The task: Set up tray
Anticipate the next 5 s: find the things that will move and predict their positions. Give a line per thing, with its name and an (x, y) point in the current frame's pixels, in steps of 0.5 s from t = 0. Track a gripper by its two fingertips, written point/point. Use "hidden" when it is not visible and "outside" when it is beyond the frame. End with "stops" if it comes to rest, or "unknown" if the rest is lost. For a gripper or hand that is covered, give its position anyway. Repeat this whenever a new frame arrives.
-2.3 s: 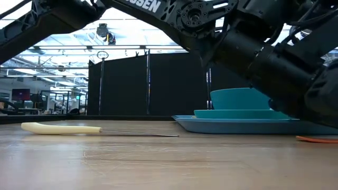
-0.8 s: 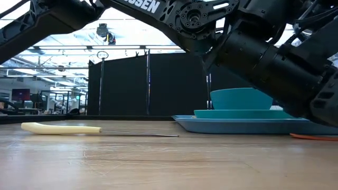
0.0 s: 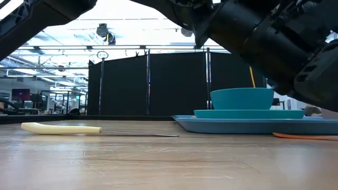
orange-handled spoon: (327, 138) (327, 138) (327, 138) (327, 138) (327, 136) (325, 132) (321, 128) (312, 125) (301, 95) (296, 135) (296, 138)
robot's left gripper: outside outside outside outside outside outside outside outside (321, 92)/(321, 92) (310, 104)/(310, 104) (317, 108)/(325, 108)

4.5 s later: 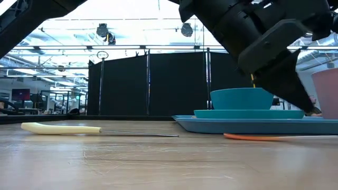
orange-handled spoon: (296, 138) (296, 138) (296, 138) (296, 138) (296, 136) (280, 111) (275, 99) (262, 97) (228, 75) (202, 53) (188, 41)
robot's left gripper: (308, 106)/(309, 107) (316, 111)/(325, 111) outside outside outside (306, 110)/(306, 110) (288, 93)/(288, 94) (282, 95)/(282, 95) (238, 72)/(238, 72) (206, 49)/(206, 49) (192, 40)/(192, 41)
robot's right gripper: outside/(244, 5) outside/(244, 5) outside/(242, 8) outside/(241, 9) outside/(241, 9) outside/(241, 9) outside/(241, 9) outside/(241, 9) outside/(241, 13) (245, 9)/(237, 22) (239, 24)/(233, 36)

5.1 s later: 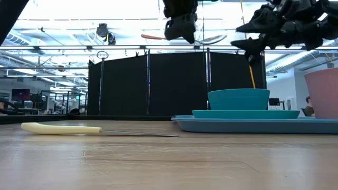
orange-handled spoon: (185, 39) (186, 41) (187, 42) (188, 41) (188, 39) (188, 37) (191, 36) (192, 37) (194, 43) (199, 54) (201, 61)
robot's left gripper: (193, 39)/(193, 40) (194, 40)/(194, 41) (195, 43)/(195, 43) (197, 42)/(197, 43) (197, 43)/(197, 43) (193, 45)/(196, 49) (185, 33)/(187, 37) (159, 30)/(160, 34) (145, 22)/(147, 25) (169, 35)/(173, 37) (206, 51)/(212, 51)
robot's right gripper: (236, 29)/(231, 41) (229, 34)/(224, 46) (226, 30)/(222, 42) (223, 35)/(221, 40) (221, 46)/(221, 46) (220, 47)/(220, 47) (218, 51)/(218, 51) (219, 52)/(219, 52) (219, 53)/(219, 53) (225, 56)/(225, 56) (229, 65)/(229, 65)

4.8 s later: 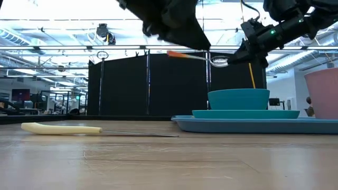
orange-handled spoon: (201, 58) (202, 64) (203, 71) (205, 77) (208, 83) (211, 89) (213, 95) hidden hidden hidden hidden
robot's left gripper: (203, 47)/(209, 47) (202, 60)/(207, 62) (218, 67)/(222, 67) (216, 64)/(218, 63) (216, 63)/(218, 61) (210, 69)/(211, 66) (208, 66)/(209, 63) (207, 70)/(208, 68) stops
robot's right gripper: (227, 61)/(227, 61) (230, 69)/(230, 69) (222, 68)/(222, 68) (227, 74)/(227, 74) (225, 77)/(225, 77) (230, 80)/(230, 80) (237, 86)/(237, 86) (239, 95)/(239, 95) (247, 97)/(247, 97) (249, 97)/(249, 97) (252, 102)/(252, 102)

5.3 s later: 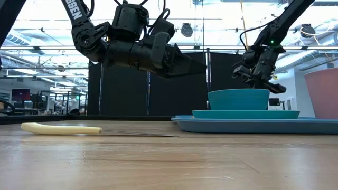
orange-handled spoon: hidden hidden hidden hidden hidden hidden hidden hidden (250, 100) (250, 100) (241, 98)
robot's left gripper: (206, 71)/(207, 69) (206, 72)/(207, 70) (205, 74)/(206, 72) (205, 75)/(206, 73) stops
robot's right gripper: (251, 102)/(251, 102) (251, 111)/(251, 111) (252, 113)/(252, 113) (254, 113)/(254, 113) (253, 112)/(253, 112) (248, 111)/(248, 111) (245, 107)/(245, 107) (260, 87)/(260, 87) (270, 85)/(270, 85) (269, 85)/(269, 85) (266, 84)/(266, 84)

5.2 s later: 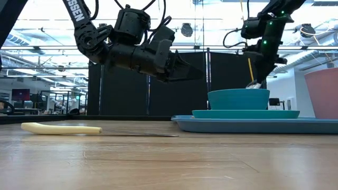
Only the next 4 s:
orange-handled spoon: (236, 97) (222, 104) hidden hidden hidden hidden hidden hidden hidden
robot's right gripper: (258, 83)/(258, 83) (243, 90)/(243, 90) (244, 102)/(244, 102) (248, 103)/(248, 103) (254, 109)/(254, 109) (253, 110)/(253, 110) (251, 110)/(251, 110) (251, 110)/(251, 110) (248, 108)/(252, 111)

